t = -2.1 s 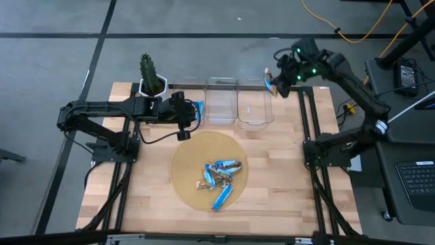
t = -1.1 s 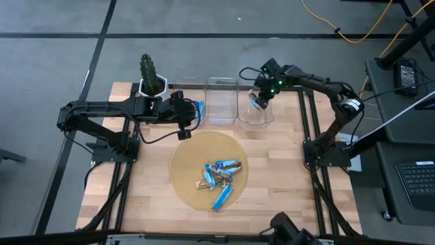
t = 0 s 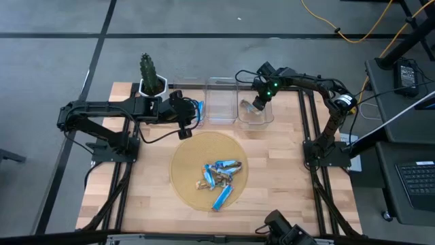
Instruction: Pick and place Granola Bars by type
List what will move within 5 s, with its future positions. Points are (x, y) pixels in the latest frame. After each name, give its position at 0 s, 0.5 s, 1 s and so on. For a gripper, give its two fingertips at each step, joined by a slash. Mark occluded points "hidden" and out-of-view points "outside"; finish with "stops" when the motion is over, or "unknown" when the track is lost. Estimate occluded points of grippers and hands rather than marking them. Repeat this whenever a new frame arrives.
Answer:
blue granola bar: (226, 163) (226, 163) (226, 163) (226, 163) (226, 163) (226, 163) (226, 163) (226, 164) (230, 156) (238, 138) (246, 111)
robot's right gripper: (254, 105)/(255, 104) (251, 109)/(252, 108) (255, 106)/(255, 104) (259, 141)/(258, 138) (247, 156)/(245, 152) (239, 163)/(236, 155) (233, 164)/(232, 155) (234, 167)/(232, 160) (238, 158)/(238, 157) (250, 138)/(250, 137) (253, 125)/(253, 123)

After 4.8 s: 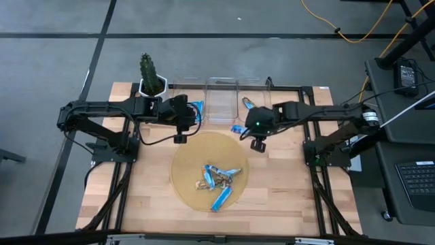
blue granola bar: (242, 130) (251, 83) (239, 63) (221, 76) (221, 78) (220, 88) (221, 95) (221, 94) (220, 110) stops
robot's right gripper: (251, 134)/(251, 133) (261, 90)/(262, 89) (247, 70)/(247, 69) (229, 81)/(229, 80) (227, 84)/(227, 84) (226, 94)/(226, 94) (225, 100)/(226, 99) (225, 99)/(226, 98) (224, 101)/(226, 99) (229, 107)/(230, 105) (232, 139)/(233, 136)

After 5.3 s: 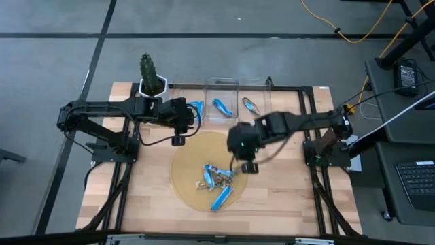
blue granola bar: (220, 174) (220, 174) (220, 174) (220, 174) (220, 174) (220, 174) (220, 174) (223, 173) (232, 171) (242, 170) (244, 140)
robot's right gripper: (237, 158)/(236, 154) (237, 171)/(236, 167) (228, 177)/(226, 170) (216, 175)/(217, 163) (215, 176)/(219, 166) (217, 175)/(221, 165) (217, 176)/(221, 166) (218, 174)/(221, 169) (229, 169)/(230, 167) (240, 166)/(241, 165) (238, 142)/(239, 141)

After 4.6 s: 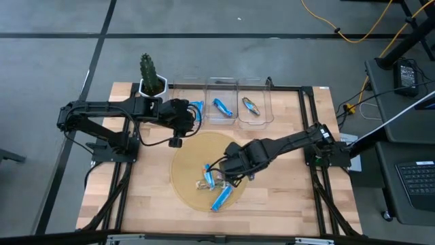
blue granola bar: (243, 169) (245, 133) (240, 106) (236, 80) (230, 83) (224, 95) (224, 97) (223, 100) stops
robot's left gripper: (194, 126)/(193, 131) (194, 126)/(193, 130) (194, 126)/(194, 130) (193, 125)/(194, 129) (193, 124)/(194, 128) (193, 124)/(194, 128) (193, 124)/(194, 128) (193, 124)/(194, 128) (193, 124)/(194, 128) (193, 128)/(193, 132) (193, 137)/(193, 141)
robot's right gripper: (240, 164)/(241, 163) (240, 133)/(240, 132) (249, 98)/(249, 97) (236, 77)/(236, 76) (228, 82)/(228, 82) (222, 94)/(222, 94) (221, 98)/(222, 97) (220, 98)/(222, 96) (224, 92)/(226, 89) (235, 81)/(237, 78) (242, 107)/(243, 103)

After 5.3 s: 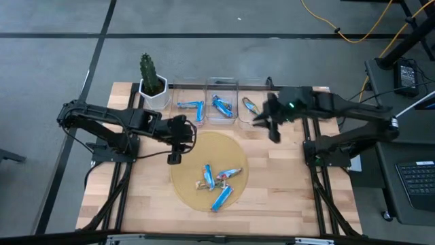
blue and white granola bar: (209, 176) (209, 176) (209, 176) (209, 177) (210, 178) (211, 177) (226, 152) (219, 152) (220, 147) (223, 139) (228, 124)
robot's left gripper: (192, 143)/(192, 147) (192, 158)/(190, 162) (198, 166)/(193, 172) (210, 166)/(202, 174) (212, 167)/(205, 175) (210, 168)/(207, 172) (220, 151)/(220, 151) (215, 151)/(215, 151) (217, 146)/(217, 146) (218, 141)/(218, 141) (221, 120)/(221, 120)
robot's right gripper: (253, 126)/(253, 122) (259, 143)/(258, 138) (259, 144)/(258, 139) (263, 152)/(261, 147) (265, 153)/(263, 149) (265, 154)/(263, 149) (265, 153)/(263, 149) (265, 153)/(263, 149) (265, 153)/(263, 149) (265, 153)/(263, 149) (255, 132)/(255, 127)

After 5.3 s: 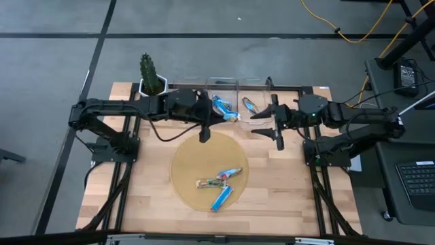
blue and white granola bar: (231, 116) (232, 116) (235, 116) (238, 115) (249, 114) (266, 100) (268, 82) (261, 91) (257, 100) stops
robot's left gripper: (225, 120)/(225, 120) (228, 120)/(228, 120) (231, 121)/(231, 121) (233, 119)/(233, 119) (221, 111)/(222, 116) (216, 126)/(216, 133) (222, 131)/(222, 138) (222, 134)/(222, 141) (222, 130)/(222, 137) (222, 130)/(222, 137) (217, 139)/(217, 146)
robot's right gripper: (251, 131)/(250, 119) (238, 125)/(239, 110) (237, 122)/(238, 109) (237, 117)/(237, 114) (243, 112)/(243, 110) (264, 111)/(265, 109) (265, 77)/(266, 75) (255, 92)/(256, 91) (253, 100)/(255, 98) (254, 98)/(256, 96) (248, 89)/(252, 84)

